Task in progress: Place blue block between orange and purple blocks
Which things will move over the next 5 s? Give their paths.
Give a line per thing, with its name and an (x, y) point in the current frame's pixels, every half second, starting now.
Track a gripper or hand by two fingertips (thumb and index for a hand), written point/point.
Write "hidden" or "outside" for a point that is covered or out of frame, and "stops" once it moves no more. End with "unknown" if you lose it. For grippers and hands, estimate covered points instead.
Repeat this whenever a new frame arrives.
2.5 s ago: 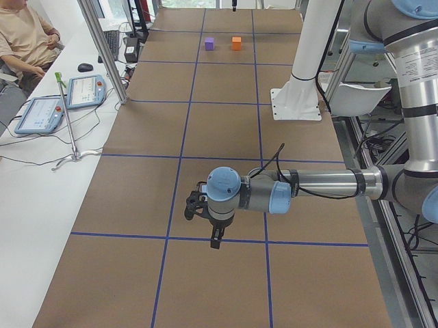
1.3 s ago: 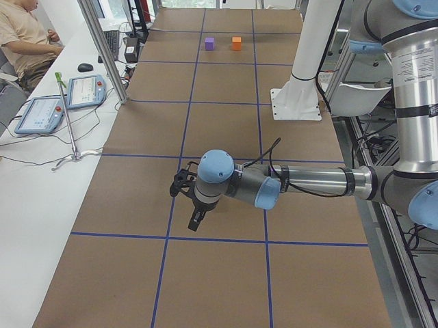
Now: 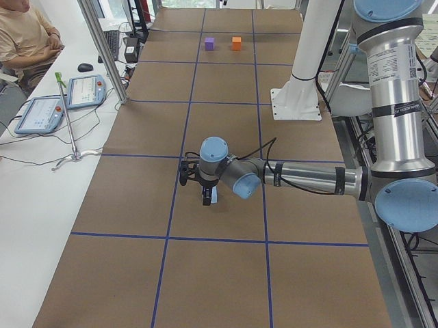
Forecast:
light blue block: (209, 194) (209, 194) (209, 194) (209, 194) (208, 188) (205, 172) (199, 126) (206, 111) (216, 100) stops
human hand on the left: (56, 49)/(60, 51) outside outside outside outside outside outside outside (40, 71)/(45, 74) stops
human hand on the right: (49, 42)/(51, 48) (52, 50)/(54, 55) (54, 56)/(56, 61) (52, 59)/(53, 64) (49, 63)/(51, 67) (45, 67)/(48, 71) (47, 67)/(50, 70) (43, 68)/(47, 71) (38, 69)/(43, 72) (36, 68)/(41, 71) (34, 67)/(38, 70)
robot's left gripper: (206, 202)/(207, 182) (208, 198)/(208, 179) (204, 200)/(204, 183) (205, 203)/(206, 186) (209, 200)/(210, 186) (205, 178)/(206, 169) (197, 134)/(199, 126) (207, 108)/(207, 102) (216, 107)/(217, 99) (206, 98)/(208, 88) (181, 102)/(188, 91)
robot's right gripper: (225, 6)/(222, 2) (225, 6)/(221, 2) (225, 6)/(221, 2) (225, 6)/(221, 2) (225, 6)/(221, 2) (225, 6)/(221, 2) (225, 6)/(221, 2) (225, 6)/(221, 2) (224, 6)/(221, 2) (218, 3)/(213, 0) (208, 14)/(204, 13)

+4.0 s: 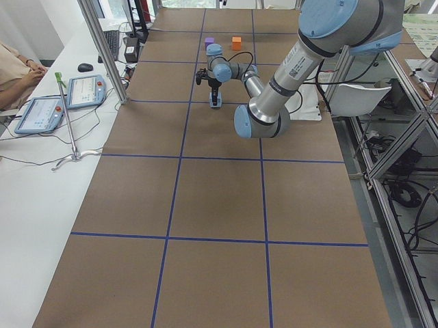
light blue block: (216, 100) (216, 100) (216, 100) (216, 100) (216, 100) (216, 100) (216, 100) (216, 100) (216, 100) (216, 92) (217, 69)
robot's left gripper: (215, 107)/(216, 100) (208, 99)/(210, 88) (184, 100)/(190, 90) (171, 140)/(178, 128) (178, 202)/(185, 184) (198, 242)/(205, 217) (204, 246)/(210, 220) (208, 248)/(214, 223) stops
robot's right gripper: (225, 6)/(221, 2) (219, 3)/(214, 0) (209, 12)/(205, 11) (207, 39)/(204, 37) (218, 67)/(216, 61) (222, 89)/(220, 80) (220, 99)/(219, 88) (220, 102)/(218, 92) (217, 107)/(217, 97) (216, 102)/(215, 95) (211, 68)/(210, 63)

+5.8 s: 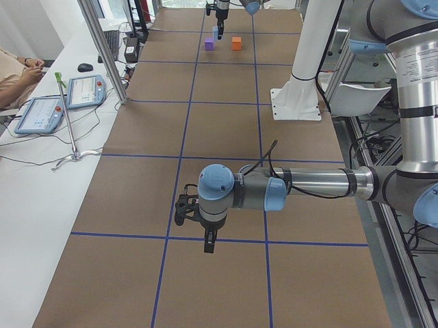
light blue block: (218, 33) (220, 35) (221, 38) (223, 40) (224, 41) stops
robot's right gripper: (220, 40)/(219, 35) (223, 42)/(223, 38) (223, 43)/(222, 40) (223, 45)/(223, 40) (223, 44)/(223, 38) (221, 29)/(220, 24) (224, 11)/(222, 5) stops

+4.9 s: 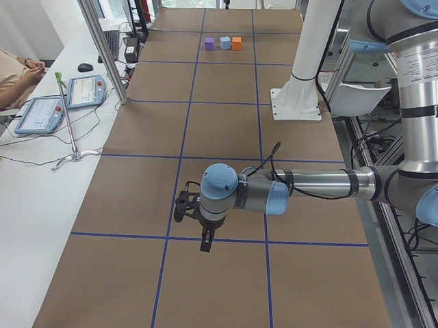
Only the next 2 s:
human hand on the left: (39, 68)/(45, 71) (37, 67)/(42, 71) (42, 70)/(47, 75) (50, 73)/(54, 78) (53, 73)/(58, 78)

